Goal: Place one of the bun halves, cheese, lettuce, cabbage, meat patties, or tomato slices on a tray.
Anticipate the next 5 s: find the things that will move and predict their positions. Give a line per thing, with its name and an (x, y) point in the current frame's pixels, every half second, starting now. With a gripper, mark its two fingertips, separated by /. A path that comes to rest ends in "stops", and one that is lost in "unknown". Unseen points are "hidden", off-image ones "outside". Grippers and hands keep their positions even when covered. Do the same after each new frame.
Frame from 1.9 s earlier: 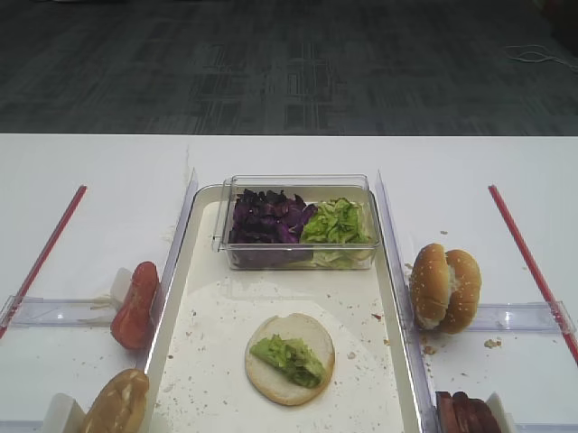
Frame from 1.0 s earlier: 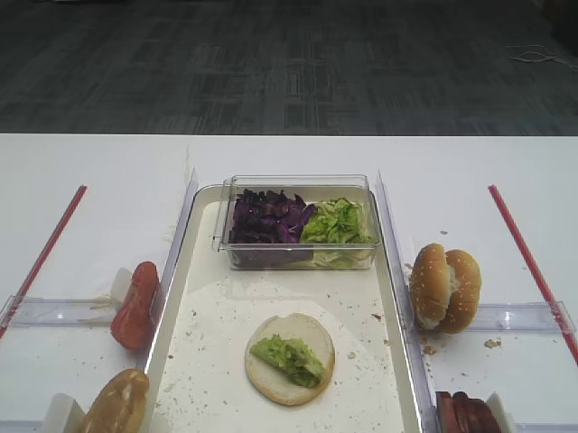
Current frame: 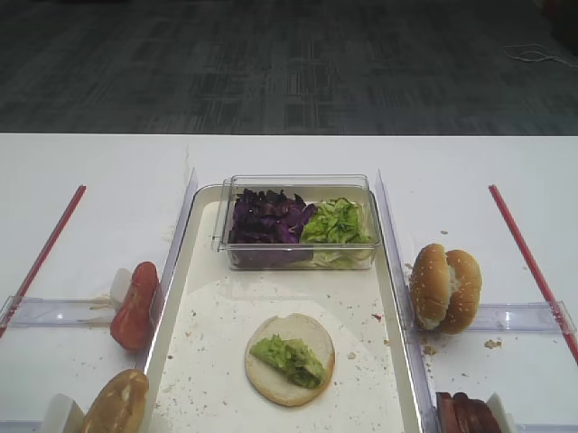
red tomato slice: (141, 305) (141, 305) (141, 305) (141, 305) (141, 305) (141, 305) (141, 305) (153, 303) (217, 294) (282, 285) (288, 312)
black gripper: outside (12, 278)/(0, 265) (38, 276)/(0, 263) (131, 292)/(80, 278) (172, 306)/(119, 293) (166, 315)/(127, 305) (152, 318)/(138, 314) (161, 312)/(152, 310) (227, 295)/(218, 301) (294, 279)/(285, 293) (300, 305)/(292, 319)

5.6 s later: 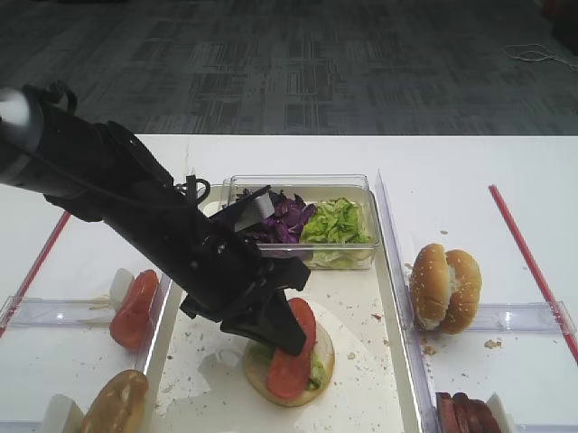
red tomato slice: (293, 348) (289, 351) (286, 354) (283, 355) stops
black gripper: (304, 340)/(296, 354) (306, 344)/(284, 351) (308, 347)/(272, 347) (306, 345)/(264, 343) (292, 329)/(255, 330) (270, 303)/(241, 309) (236, 294)/(196, 293) (200, 286)/(146, 278) (165, 278)/(96, 263) (80, 254)/(17, 240) (29, 253)/(0, 240)

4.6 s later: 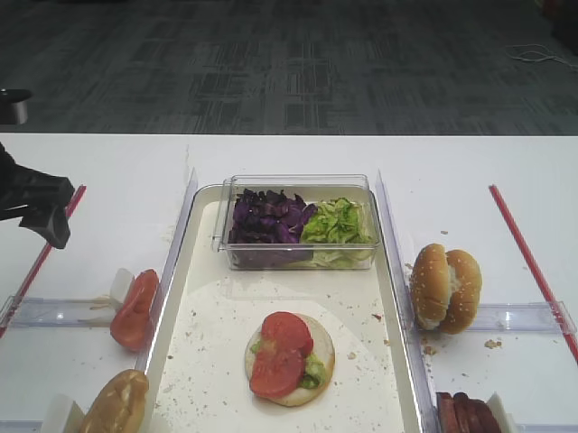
black gripper: (61, 248)/(0, 235) (29, 253)/(0, 240) outside outside outside outside outside outside outside outside outside

